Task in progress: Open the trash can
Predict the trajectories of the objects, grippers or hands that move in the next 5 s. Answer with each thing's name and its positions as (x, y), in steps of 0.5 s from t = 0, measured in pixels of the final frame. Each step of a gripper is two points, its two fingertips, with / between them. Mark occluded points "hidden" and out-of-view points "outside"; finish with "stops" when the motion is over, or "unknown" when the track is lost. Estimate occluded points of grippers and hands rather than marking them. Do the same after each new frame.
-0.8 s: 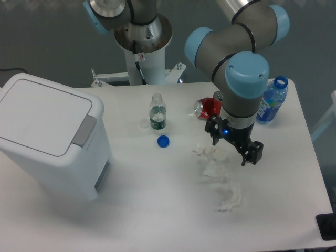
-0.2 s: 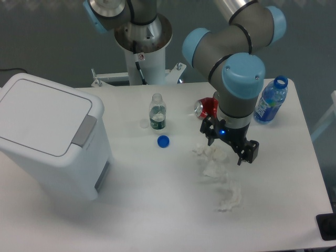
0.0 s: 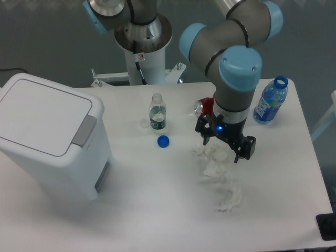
gripper: (236, 159)/(207, 144) (217, 156)/(185, 143) (156, 147)/(156, 147) (107, 141)/(107, 141) (86, 132)/(86, 132) (86, 134)/(86, 134) (86, 134)/(86, 134) (86, 135)/(86, 135) (86, 134)/(86, 134) (127, 139)/(89, 125) (201, 147)/(166, 135)

